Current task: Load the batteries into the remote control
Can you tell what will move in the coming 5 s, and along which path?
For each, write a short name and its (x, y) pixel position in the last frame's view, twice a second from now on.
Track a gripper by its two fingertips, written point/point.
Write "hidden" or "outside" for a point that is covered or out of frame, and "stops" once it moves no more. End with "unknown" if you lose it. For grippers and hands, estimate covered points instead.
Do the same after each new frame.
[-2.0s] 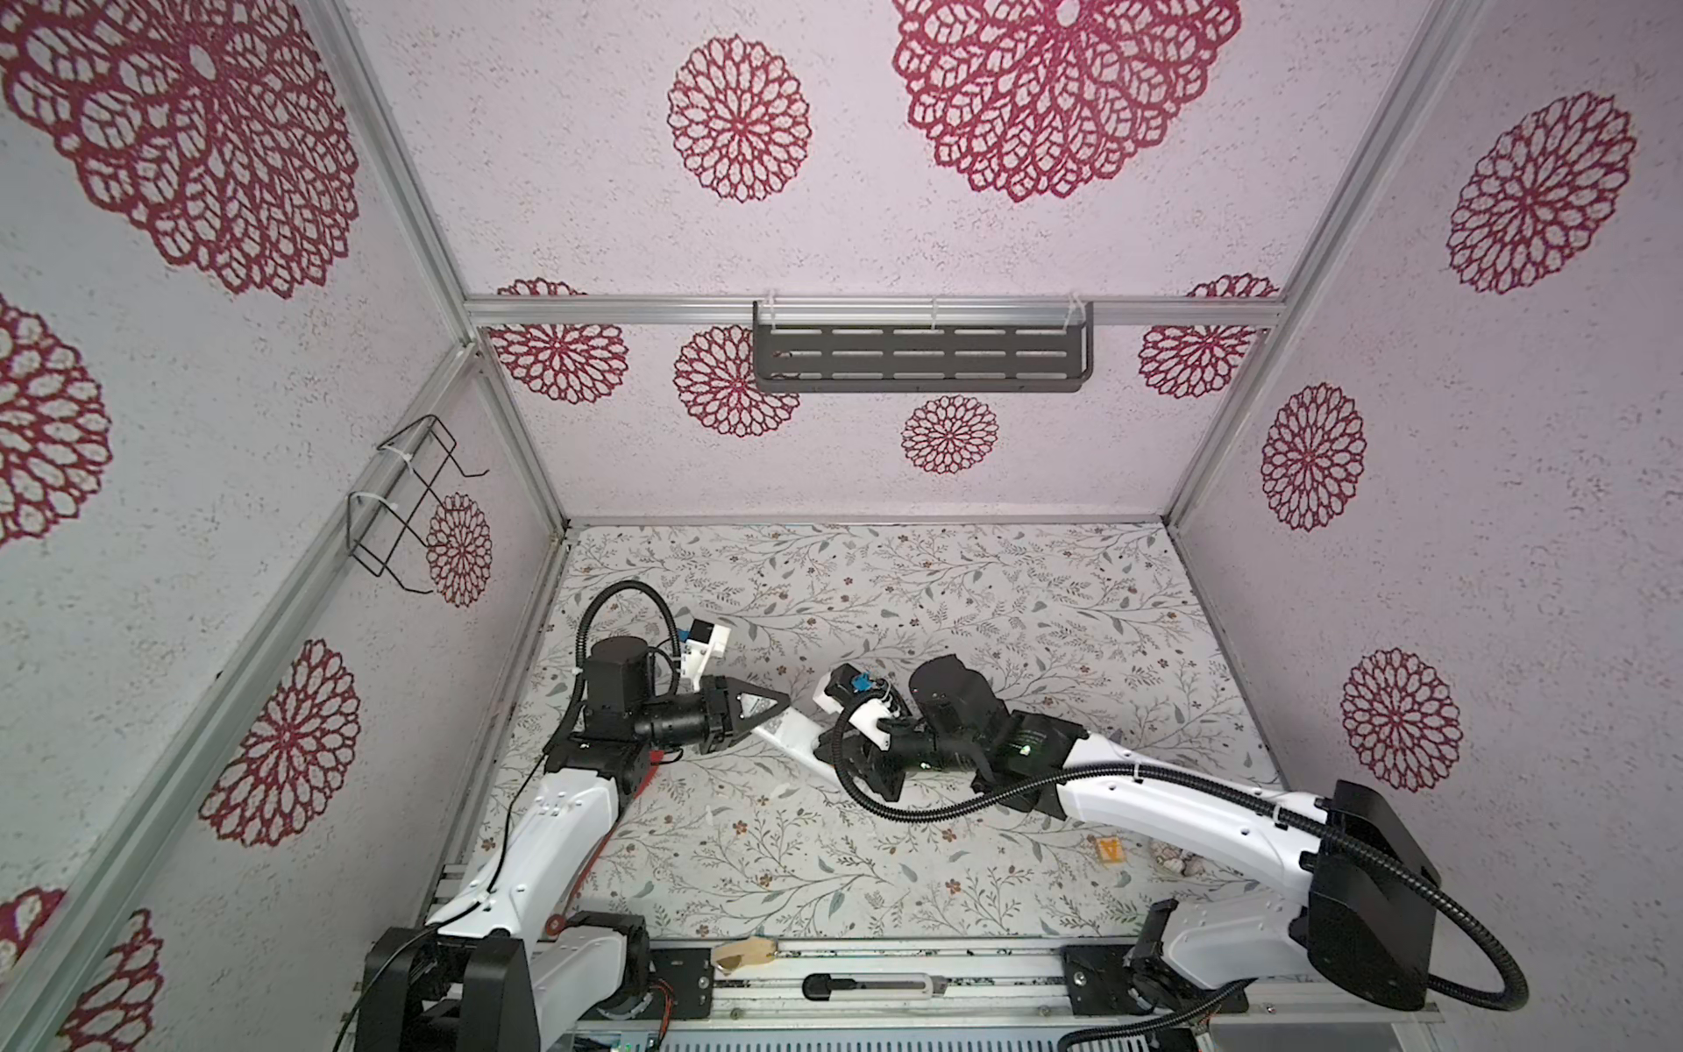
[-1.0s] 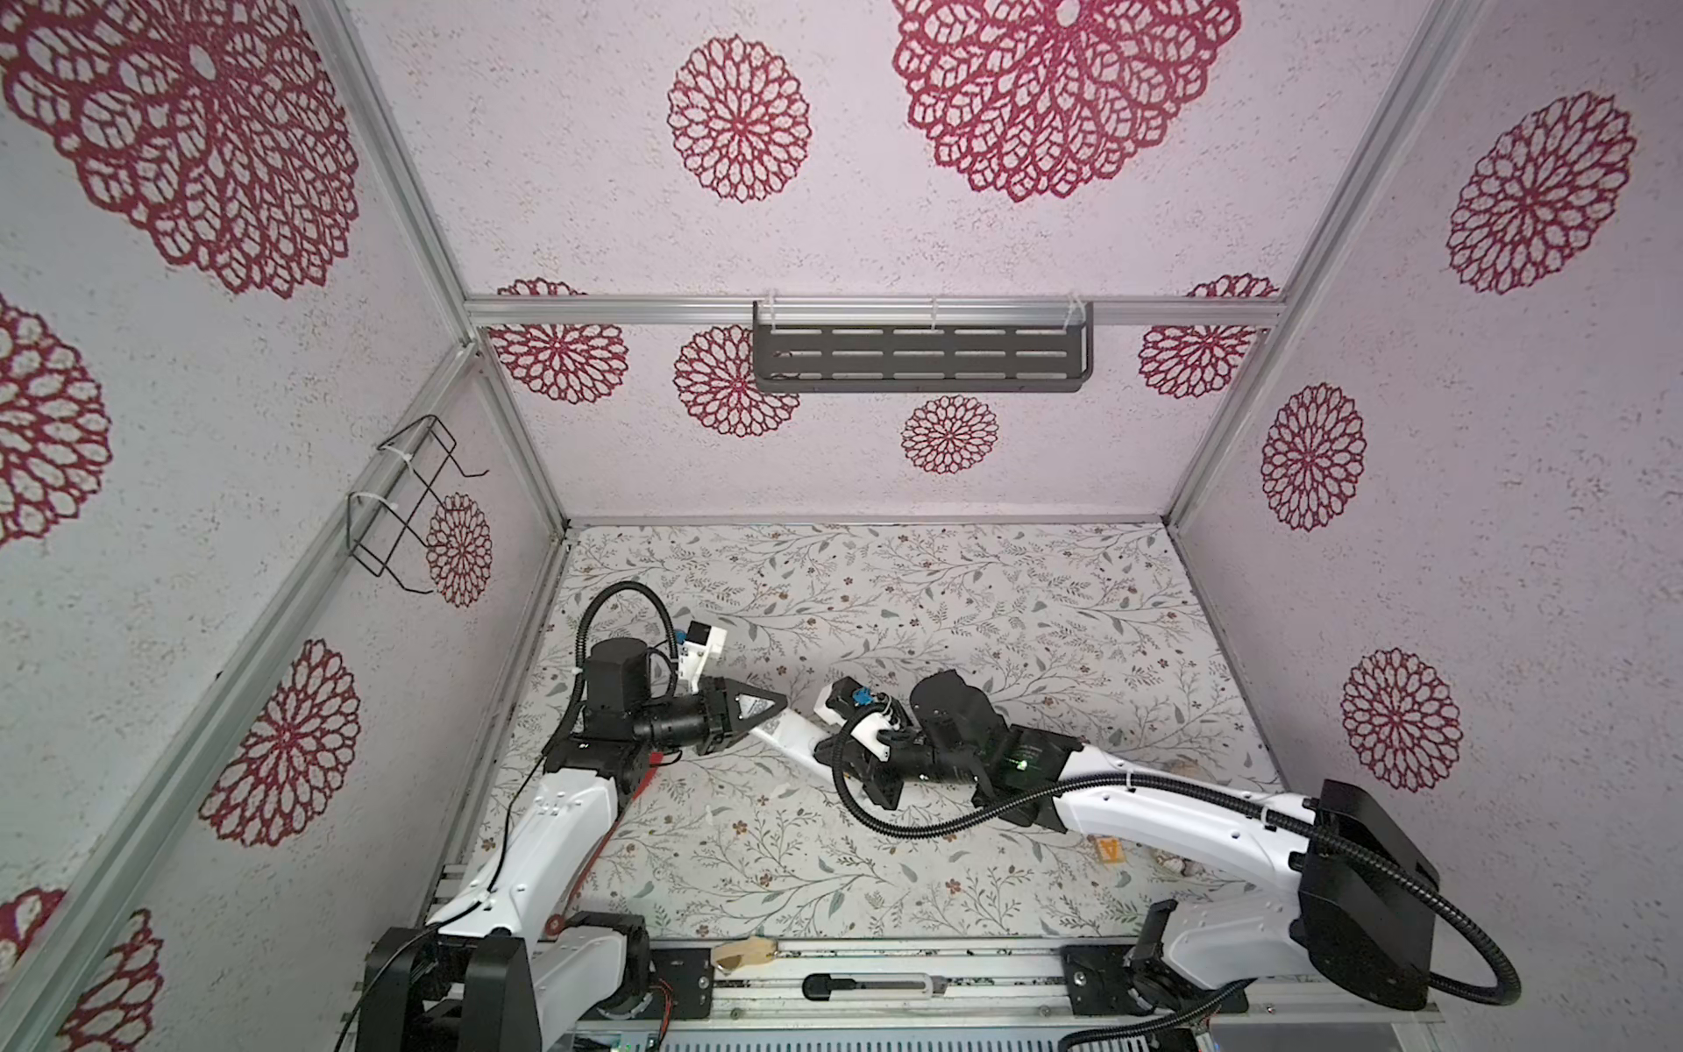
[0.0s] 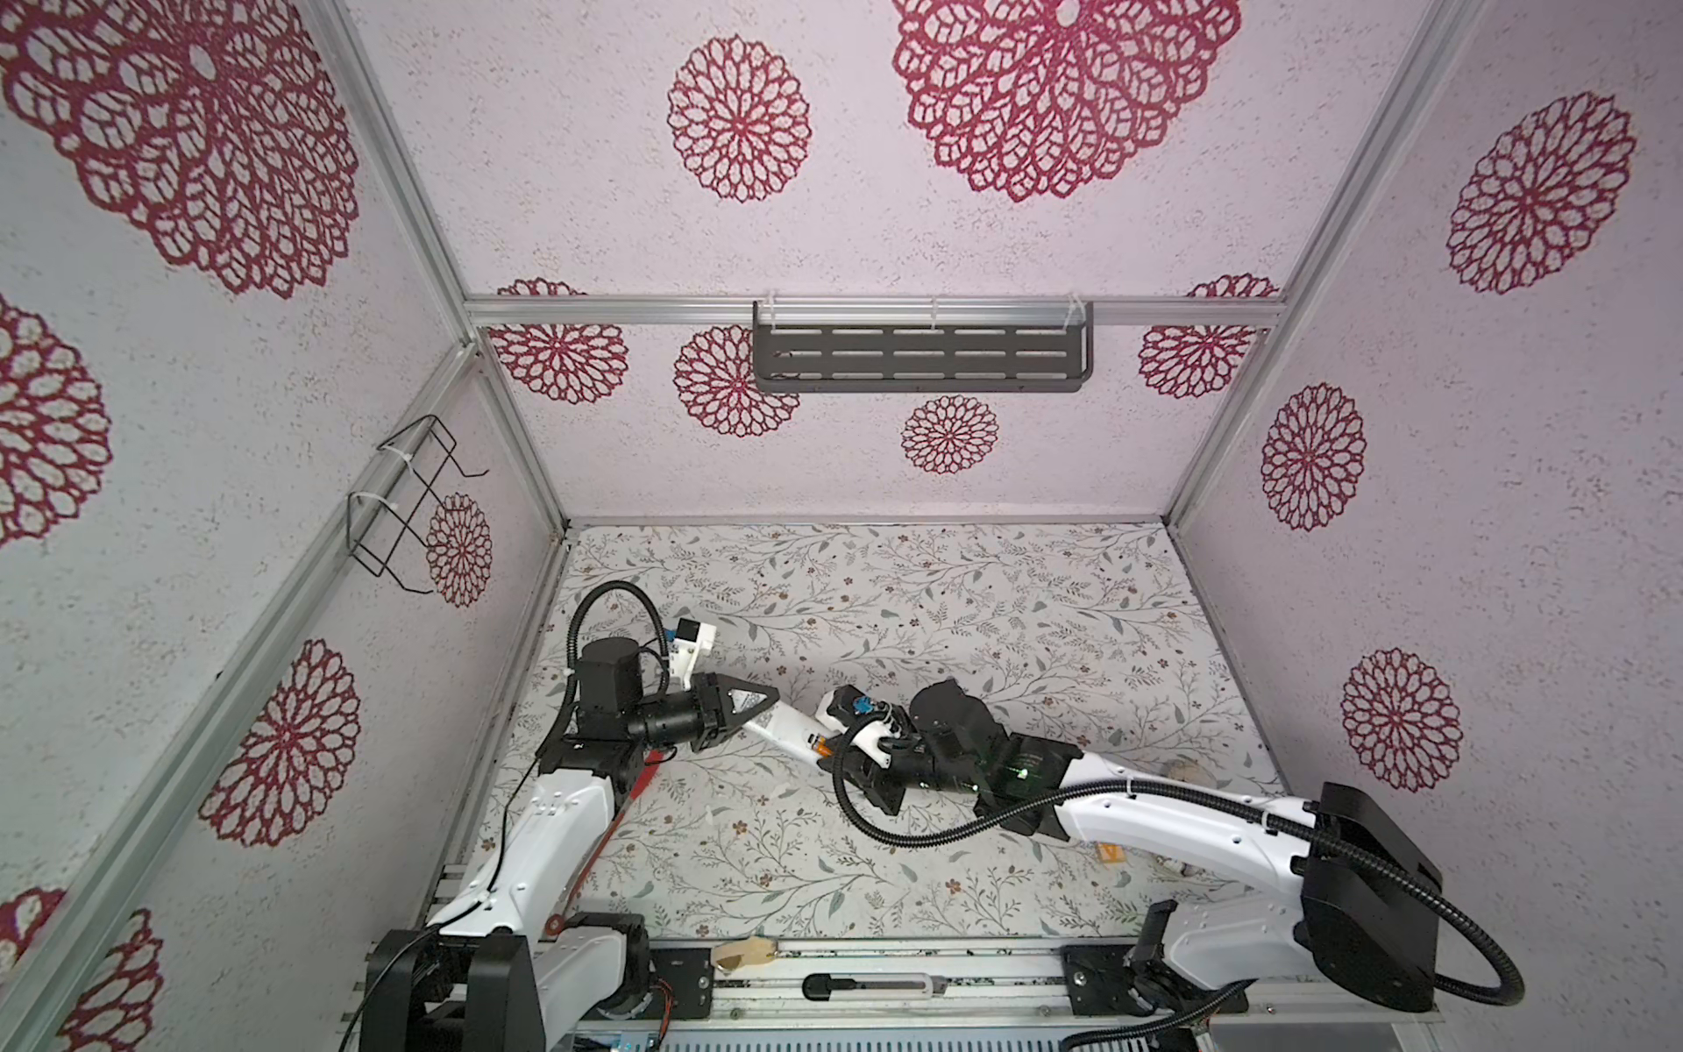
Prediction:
white remote control: (797, 734) (797, 735) (797, 736) (797, 736) (797, 736) (797, 742) (811, 756) (825, 770) (827, 772) (820, 764) (803, 773)
orange battery: (826, 750) hidden hidden hidden hidden (823, 757) (837, 773) (852, 789) (853, 790) (848, 782) (826, 789)
robot's left gripper: (774, 700)/(778, 695) (777, 702)/(780, 696) (777, 702)/(780, 697) (776, 702)/(780, 696) (776, 702)/(779, 697) (774, 705)/(778, 699) (784, 711)/(787, 706) (806, 726)/(810, 724) (806, 726)/(810, 724) (799, 722)/(804, 720) (779, 730)/(788, 727)
robot's right gripper: (821, 763)/(828, 745) (826, 757)/(836, 733) (814, 749)/(822, 726) (815, 749)/(817, 742) (816, 754)/(818, 749) (826, 764)/(826, 762) (867, 745)/(882, 716) (868, 793)/(879, 761) (861, 799)/(867, 779) (865, 795)/(878, 767) (890, 813)/(919, 777)

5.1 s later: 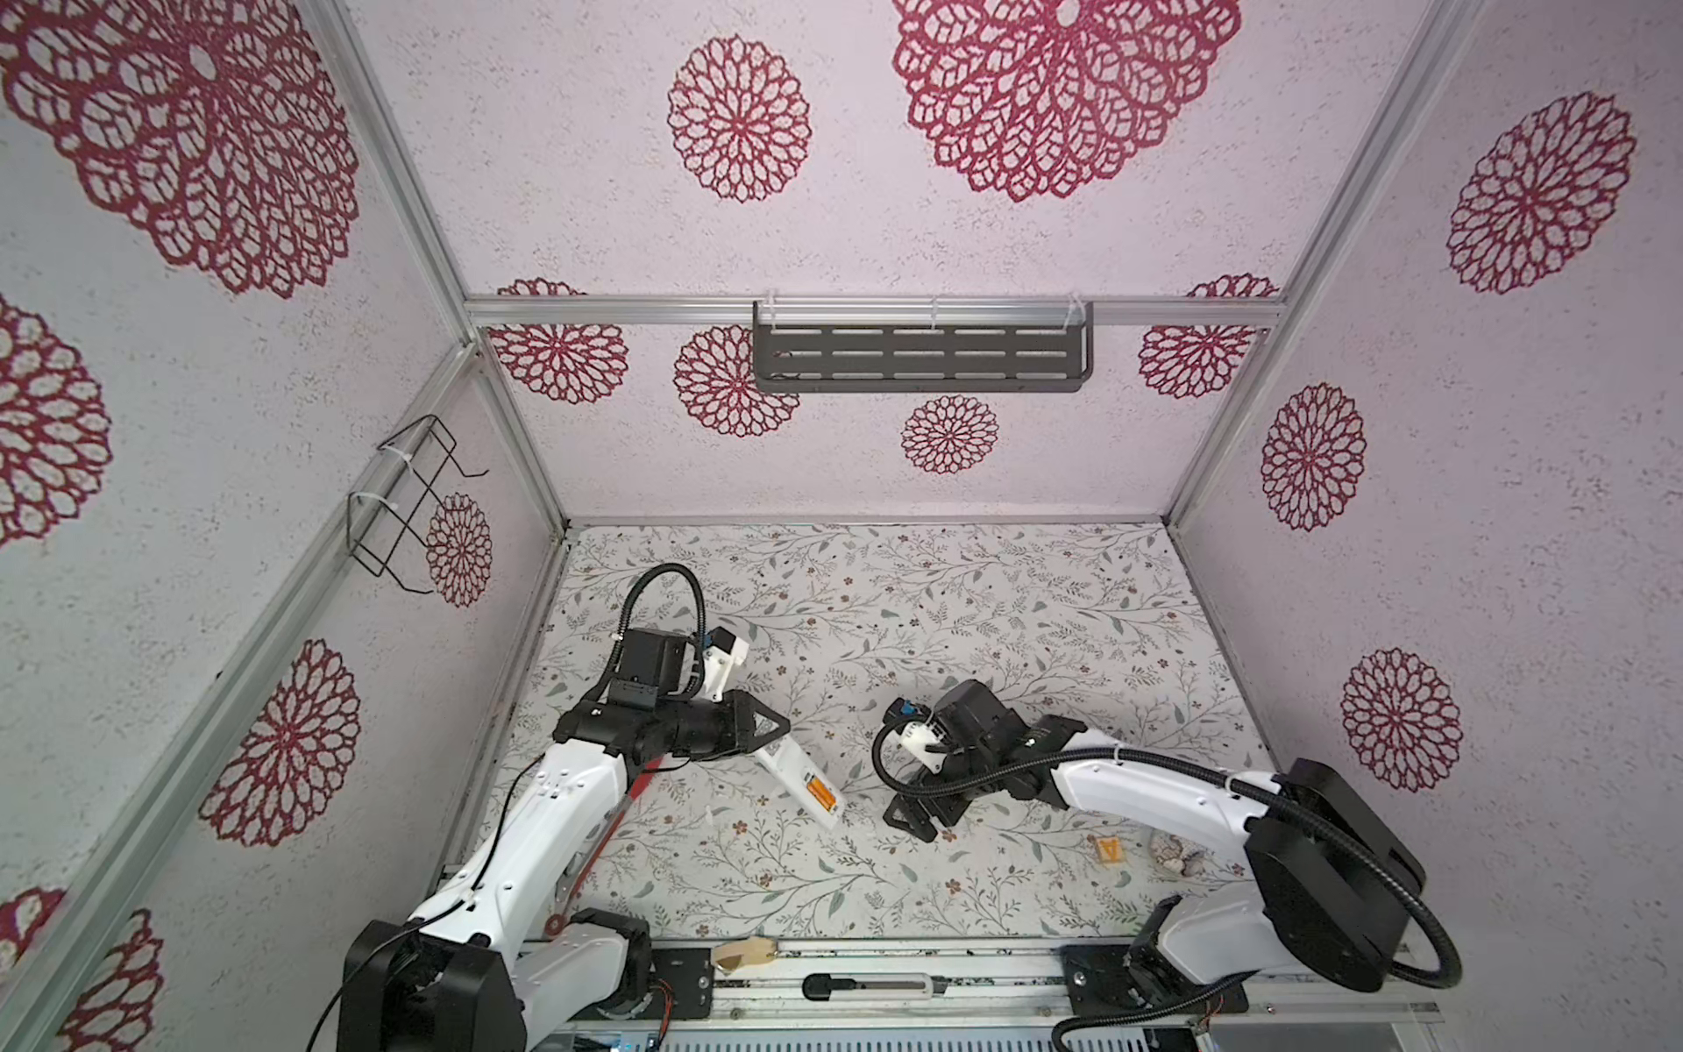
white remote control: (799, 776) (799, 781) (799, 783) (801, 780) (804, 778) (807, 776) (807, 771) (787, 758) (803, 760) (853, 773) (879, 776)
orange battery: (820, 792) (820, 800) (819, 801) (819, 799) (823, 797) (828, 795) (830, 787) (810, 774) (826, 777) (874, 791) (900, 792)
robot's left gripper: (779, 730)/(789, 727) (782, 734)/(792, 732) (783, 735)/(793, 734) (782, 735)/(792, 734) (782, 735)/(792, 734) (786, 733)/(795, 732) (788, 728)/(796, 726) (753, 709)/(763, 706) (773, 724)/(783, 720) (838, 736)/(847, 734) (860, 732)/(870, 730)
robot's right gripper: (887, 820)/(923, 775) (902, 819)/(923, 758) (898, 824)/(903, 775) (892, 810)/(893, 787) (897, 809)/(899, 792) (877, 765)/(883, 749) (842, 775)/(846, 764) (869, 695)/(914, 664) (929, 648)/(976, 640) (937, 645)/(964, 644) (921, 644)/(944, 642)

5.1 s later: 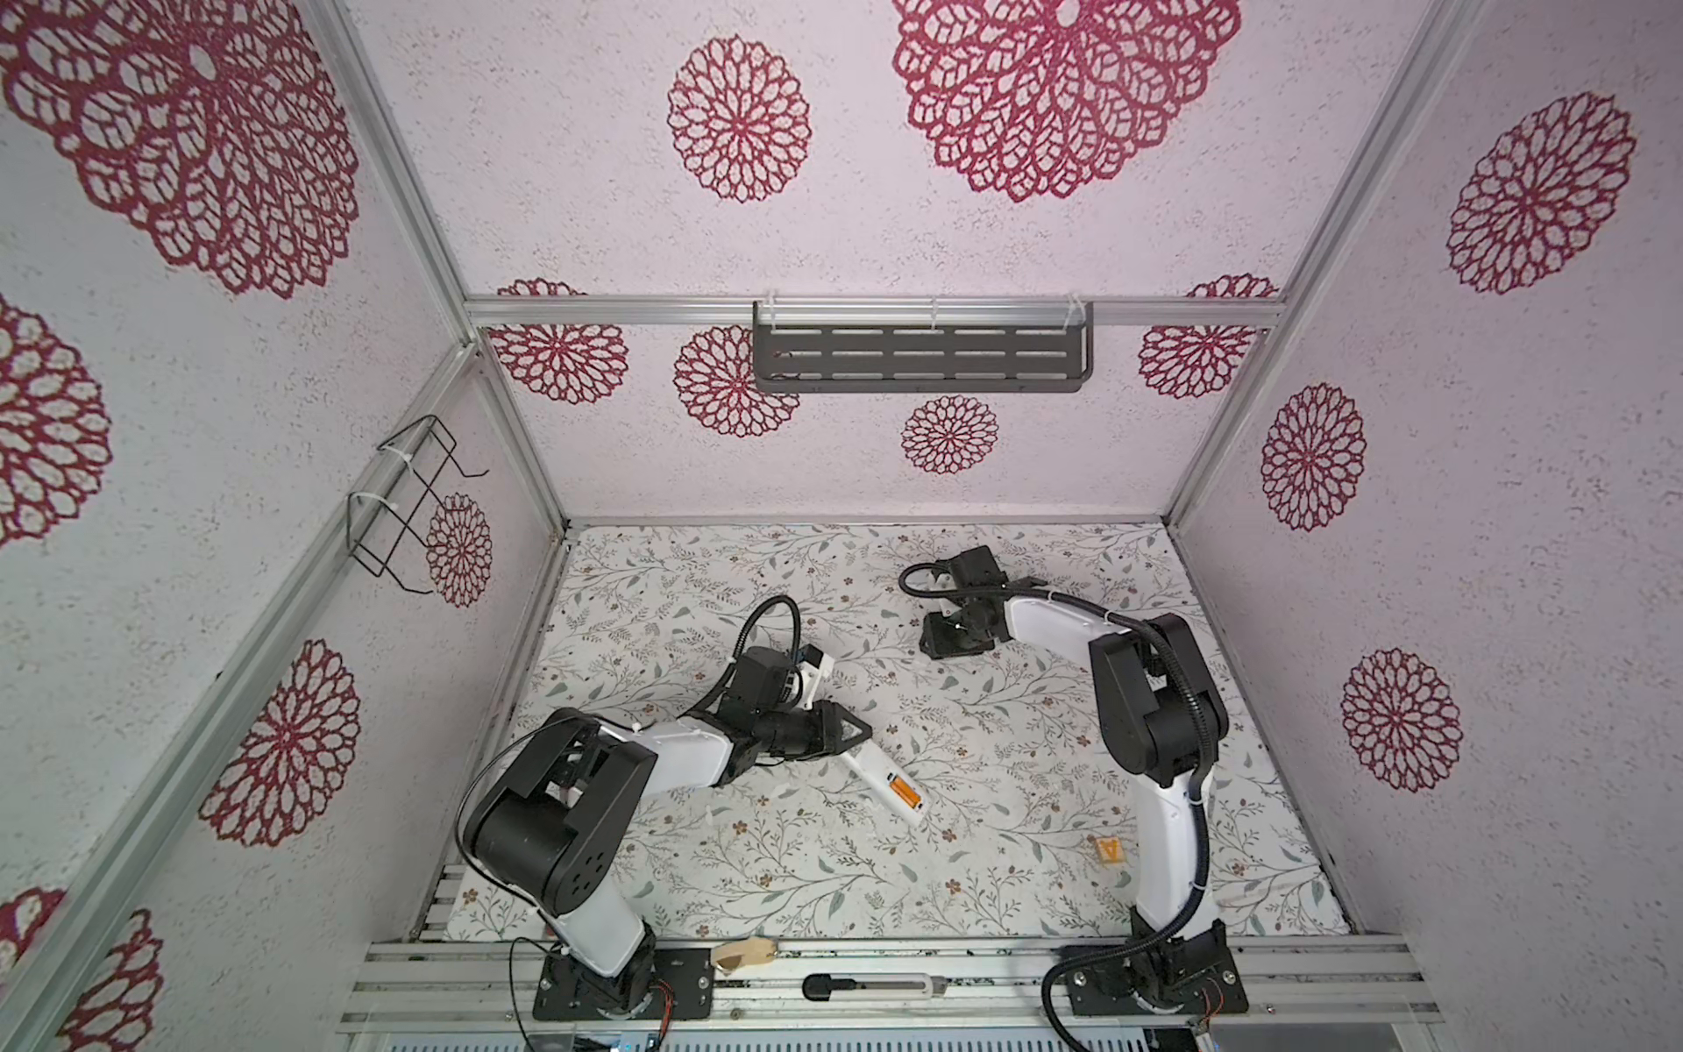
robot's left gripper: (859, 736)/(871, 733) (842, 744)/(867, 735) (809, 726)/(849, 714) (783, 733)/(830, 723) (796, 701)/(845, 696) (822, 710)/(863, 705) (864, 721)/(891, 718) (910, 721)/(918, 709) (929, 722)/(928, 715) (925, 719)/(924, 714) (917, 671)/(925, 663)
robot's right gripper: (921, 645)/(942, 643) (921, 641)/(938, 638) (922, 641)/(929, 640) (919, 639)/(921, 639) (927, 647)/(928, 646) (949, 680)/(950, 678) (947, 702)/(948, 700) (930, 704)/(931, 702) (927, 699)/(929, 697) (926, 710)/(940, 679) (965, 686)/(1018, 661)

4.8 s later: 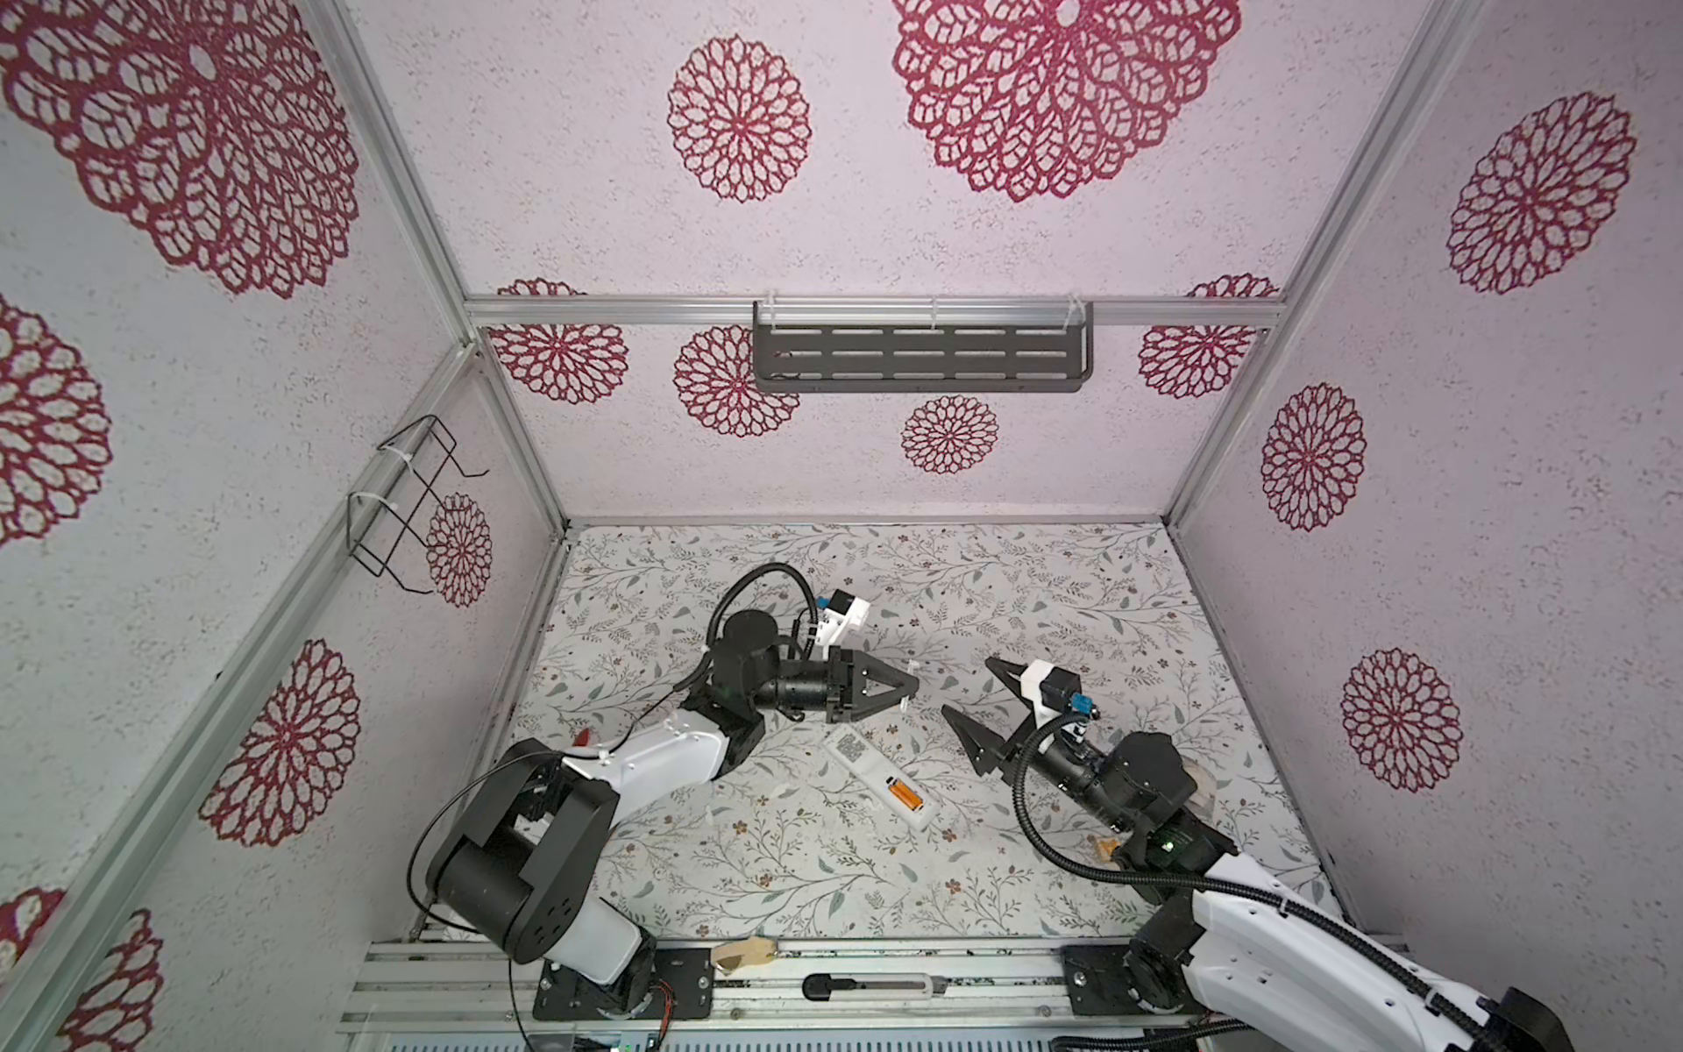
robot's left gripper: (913, 690)/(916, 683) (895, 688)/(911, 684) (866, 702)/(883, 701) (871, 695)/(913, 691) (774, 658)/(834, 639) (714, 691)/(775, 670) (705, 709)/(764, 689) (712, 719)/(769, 698) (759, 754)/(816, 742) (774, 769)/(835, 768) (765, 765)/(828, 766)
robot's right gripper: (943, 708)/(984, 663) (1002, 694)/(1061, 683) (1001, 715)/(1061, 703) (982, 727)/(1040, 716) (943, 717)/(996, 710) (874, 695)/(921, 692) (862, 684)/(892, 680) (878, 691)/(892, 688) (904, 726)/(917, 719) (903, 761)/(914, 750) (890, 777)/(900, 765)

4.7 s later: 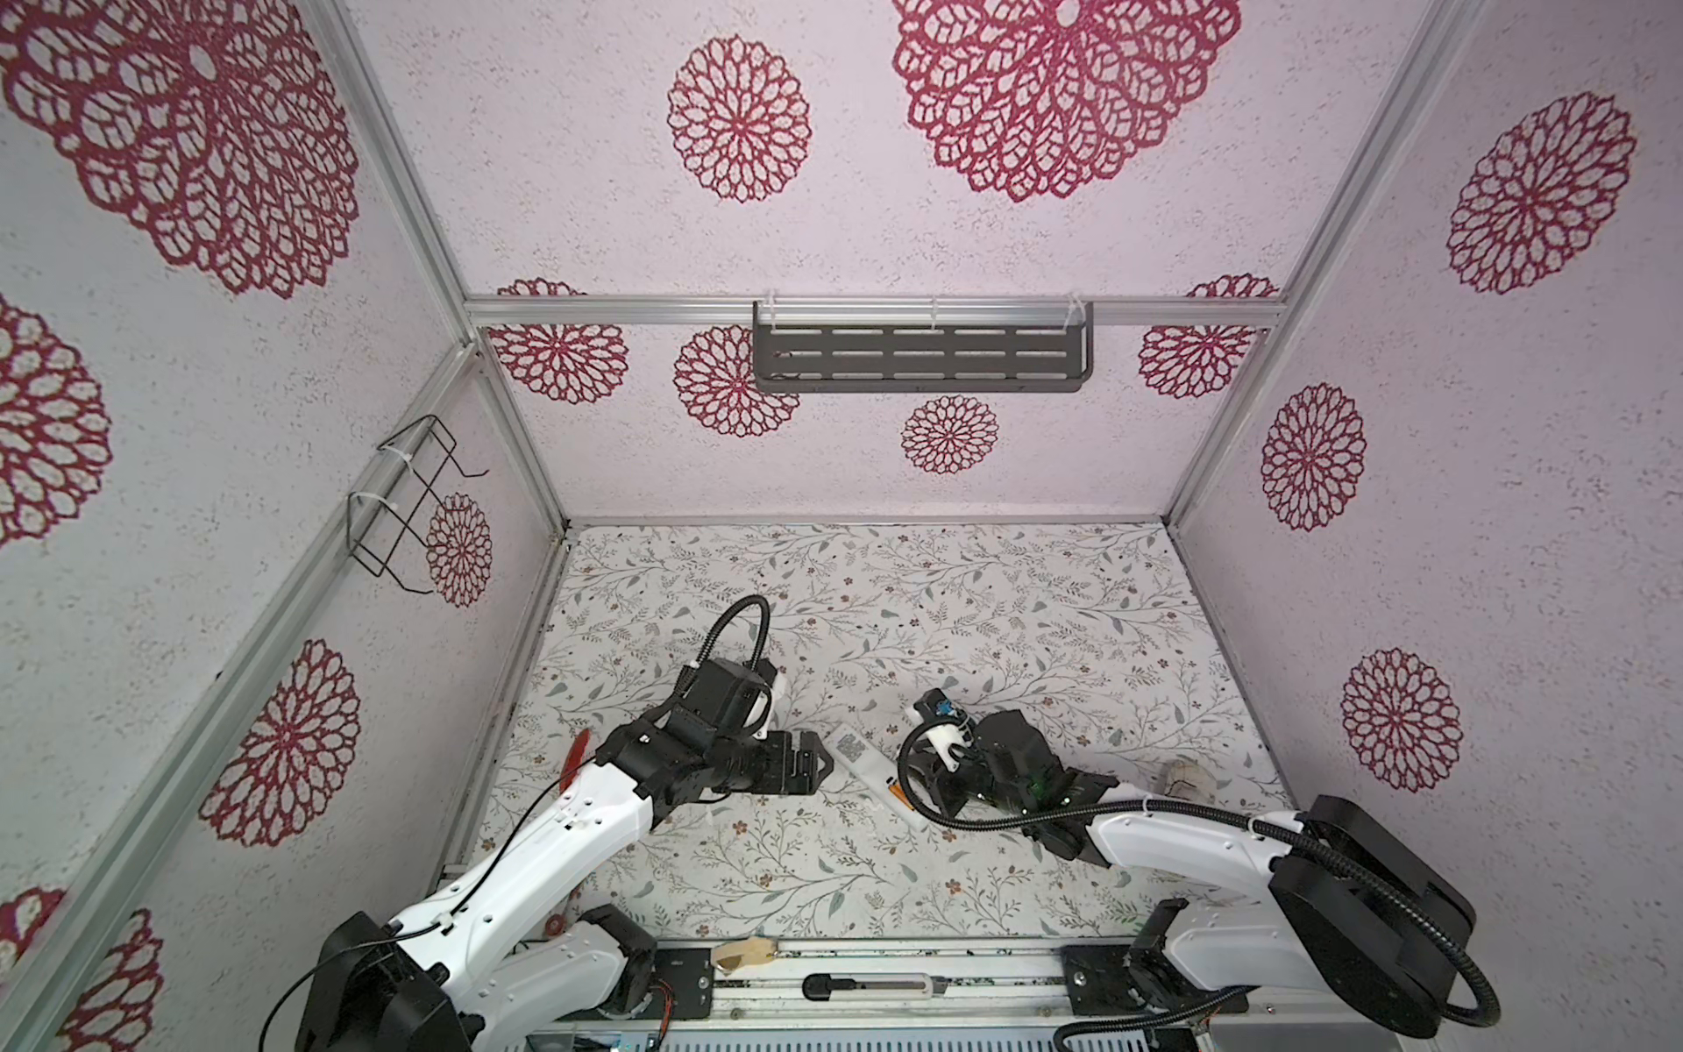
robot's right gripper: (899, 762)/(909, 751) (891, 786)/(901, 774) (890, 787)/(901, 775) (891, 787)/(902, 775) (890, 791)/(904, 773) (894, 780)/(912, 760) (886, 774)/(891, 769) (888, 780)/(906, 764) (888, 801)/(919, 769) (884, 804)/(911, 776) (879, 787)/(900, 767)

